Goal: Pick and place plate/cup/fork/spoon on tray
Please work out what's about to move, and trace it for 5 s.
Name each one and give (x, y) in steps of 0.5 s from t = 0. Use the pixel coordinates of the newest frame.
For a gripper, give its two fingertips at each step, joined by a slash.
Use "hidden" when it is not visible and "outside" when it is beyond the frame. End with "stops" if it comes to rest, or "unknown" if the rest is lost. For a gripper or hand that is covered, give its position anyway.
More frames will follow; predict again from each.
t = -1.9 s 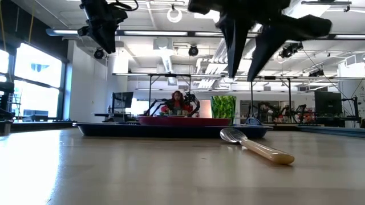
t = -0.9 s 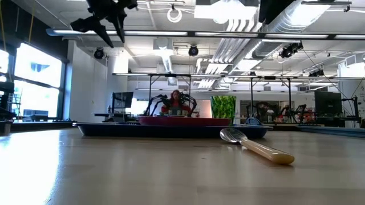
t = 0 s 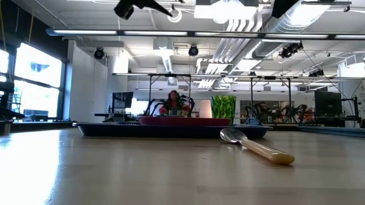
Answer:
robot's left gripper: (172, 16)/(182, 4) (195, 3)/outside outside outside outside (256, 8)/outside (226, 60)/(242, 50) (225, 98)/(242, 90) (224, 108)/(242, 101) (234, 138)/(253, 131) (237, 149)/(257, 142)

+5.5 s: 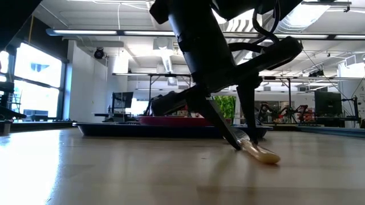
spoon with wooden handle: (253, 147) (242, 147) (243, 147) (245, 147) (243, 147) (242, 146) (241, 133) (229, 120) (214, 126) (199, 141) (189, 143)
robot's left gripper: (225, 163)/(240, 160) (223, 164)/(231, 163) (232, 157)/(240, 156) (240, 154)/(248, 152) (240, 147)/(248, 145) (239, 146)/(247, 144) (233, 131)/(240, 128) (229, 116)/(230, 116) (215, 123)/(217, 123) (192, 141)/(192, 141) (185, 130)/(185, 130)

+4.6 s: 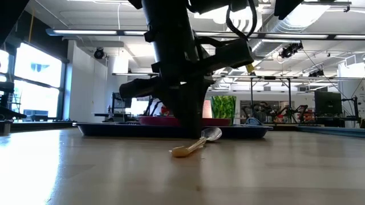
spoon with wooden handle: (196, 143) (187, 142) (187, 142) (187, 142) (187, 142) (187, 142) (187, 142) (187, 142) (186, 142) (182, 142) (182, 137)
robot's left gripper: (192, 140)/(192, 140) (184, 131)/(184, 131) (153, 126)/(153, 126) (141, 125)/(141, 125) (139, 125)/(145, 126) (188, 123)/(201, 120) (188, 125)/(200, 123) (186, 132)/(199, 130) (184, 144)/(197, 143) (176, 147)/(185, 147) (181, 147)/(186, 147)

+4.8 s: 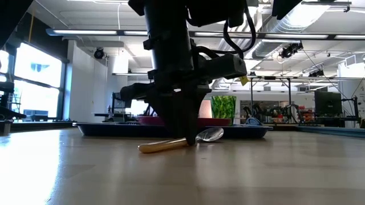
spoon with wooden handle: (181, 142) (184, 130) (184, 116) (166, 88) (148, 60) (132, 74) (116, 98) (108, 114) (108, 121) (108, 124) hidden
robot's left gripper: (179, 147)/(183, 147) (186, 144)/(191, 143) (192, 122)/(197, 121) (180, 87)/(184, 86) (156, 58)/(159, 57) (123, 81)/(126, 80) (115, 100)/(118, 99) (105, 118)/(108, 117) (107, 121)/(110, 121) (107, 127)/(110, 126) (107, 130)/(112, 129)

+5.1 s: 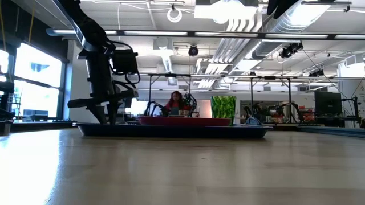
robot's left gripper: (107, 130)/(112, 129) (107, 130)/(114, 129) (107, 129)/(114, 128) (108, 121)/(115, 120) (119, 91)/(125, 87) (129, 38)/(131, 30) (127, 5)/outside outside (97, 31)/(90, 22) (87, 40)/(80, 33) (84, 31)/(75, 24)
robot's right gripper: (269, 16)/(274, 19) (269, 15)/(274, 19) (269, 15)/(274, 19) (269, 15)/(275, 19) (265, 13)/(271, 17) (256, 8)/(262, 13) (247, 14)/(253, 18) (241, 16)/(248, 22) (239, 21)/(246, 25) (238, 27)/(245, 31) (239, 36)/(245, 40)

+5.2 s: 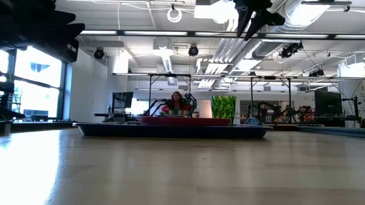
robot's left gripper: (85, 27)/(77, 20) (90, 24)/(84, 17) (90, 30)/(84, 24) (84, 29)/(75, 22) (88, 35)/(82, 28) (92, 45)/(86, 40) (95, 48)/(91, 43) stops
robot's right gripper: (238, 38)/(245, 41) (237, 45)/(243, 48) (230, 58)/(238, 61) (227, 75)/(236, 76) (247, 81)/(255, 80) (260, 73)/(267, 71) (273, 73)/(279, 76) (266, 68)/(267, 74) (271, 66)/(269, 73) stops

